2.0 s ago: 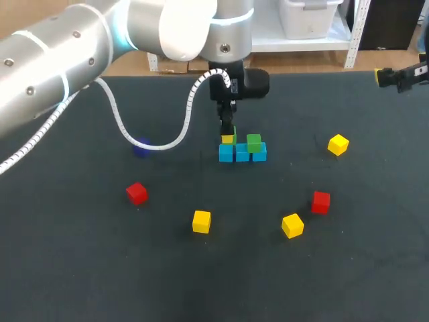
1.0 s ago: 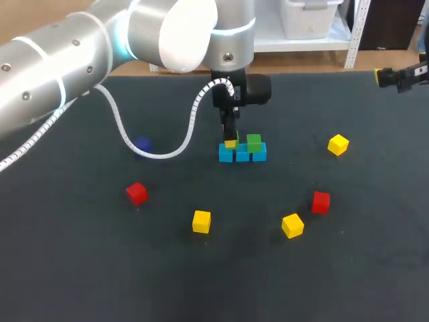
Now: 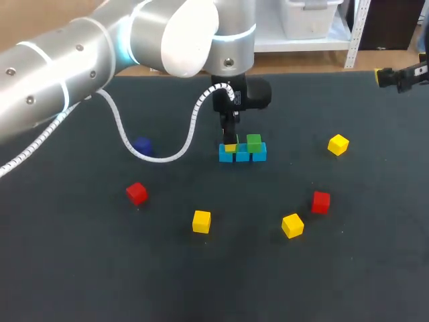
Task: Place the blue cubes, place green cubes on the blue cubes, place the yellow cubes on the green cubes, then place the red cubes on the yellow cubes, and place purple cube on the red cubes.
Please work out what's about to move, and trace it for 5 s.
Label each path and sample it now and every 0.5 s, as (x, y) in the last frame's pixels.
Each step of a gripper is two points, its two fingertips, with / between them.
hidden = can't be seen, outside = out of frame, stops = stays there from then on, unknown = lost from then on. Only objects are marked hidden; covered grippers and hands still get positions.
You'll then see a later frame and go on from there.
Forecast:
robot's left gripper: (230, 140)/(230, 148) (230, 139)/(231, 148) (230, 140)/(231, 148) (231, 137)/(232, 152) (232, 127)/(233, 152) (226, 117)/(228, 143) (215, 115)/(218, 143) (206, 112)/(203, 141) (202, 113)/(190, 141) (213, 127)/(191, 155) (217, 141)/(193, 169)

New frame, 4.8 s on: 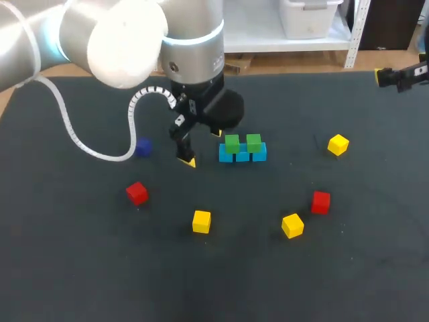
yellow cube: (202, 222) (202, 222) (202, 222) (202, 222) (202, 222) (202, 222) (202, 222) (202, 222) (202, 222) (199, 217) (197, 201)
robot's left gripper: (216, 135)/(192, 163) (213, 146)/(195, 176) (205, 155)/(194, 187) (197, 173)/(187, 206) (194, 190)/(184, 223) (199, 197)/(188, 231) (204, 203)/(190, 236) (210, 206)/(195, 237) (206, 215)/(200, 228) (203, 211)/(198, 222) (199, 194)/(196, 205)

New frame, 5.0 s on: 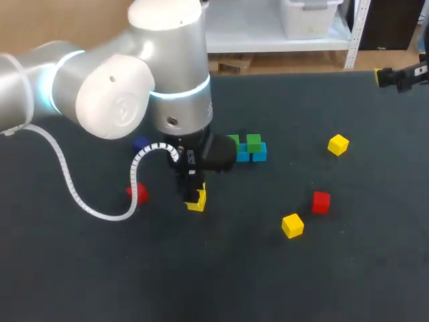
yellow cube: (197, 201) (196, 200) (196, 200) (199, 193) (207, 172) (222, 156) (234, 144) (240, 139) (242, 141) (243, 140) (245, 136)
robot's left gripper: (200, 195)/(196, 205) (198, 194)/(194, 205) (198, 194)/(194, 205) (200, 188)/(196, 198) (207, 167)/(203, 178) (225, 150)/(222, 160) (236, 138)/(234, 148) (242, 132)/(241, 142) (241, 136)/(241, 146) (248, 134)/(248, 144) (247, 131)/(248, 140)

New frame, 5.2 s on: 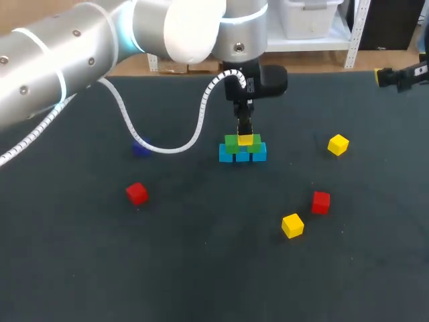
robot's left gripper: (245, 130)/(246, 139) (247, 128)/(248, 137) (246, 128)/(247, 136) (244, 128)/(246, 136) (243, 129)/(244, 137) (244, 130)/(245, 138) (244, 130)/(245, 138) (244, 128)/(245, 141) (243, 123)/(246, 147) (243, 123)/(246, 147) (247, 121)/(250, 146)

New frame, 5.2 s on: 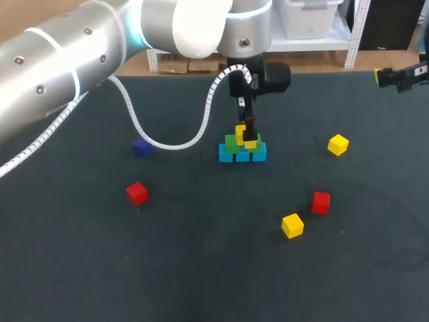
robot's left gripper: (247, 120)/(250, 145) (236, 108)/(240, 135) (239, 106)/(239, 138) (220, 110)/(220, 143) (184, 96)/(190, 130) (147, 94)/(158, 126) (122, 105)/(132, 138) (118, 107)/(127, 138) (129, 106)/(133, 134) (133, 96)/(144, 122) (119, 99)/(139, 125)

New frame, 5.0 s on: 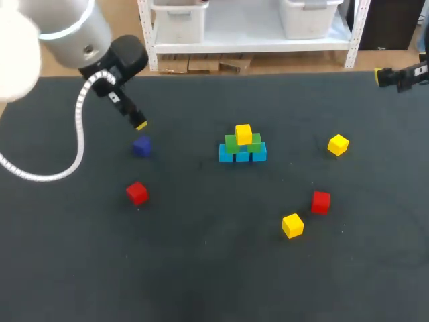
robot's left gripper: (119, 99)/(139, 125) (95, 90)/(121, 117) (103, 85)/(128, 112) stops
robot's right gripper: (380, 75)/(422, 60) (380, 75)/(422, 60) (380, 75)/(422, 60) (380, 75)/(422, 60) (380, 75)/(422, 60) (383, 63)/(425, 41) (366, 58)/(402, 26) (349, 53)/(378, 15) (358, 76)/(380, 35) (368, 92)/(387, 54) (370, 104)/(385, 74)

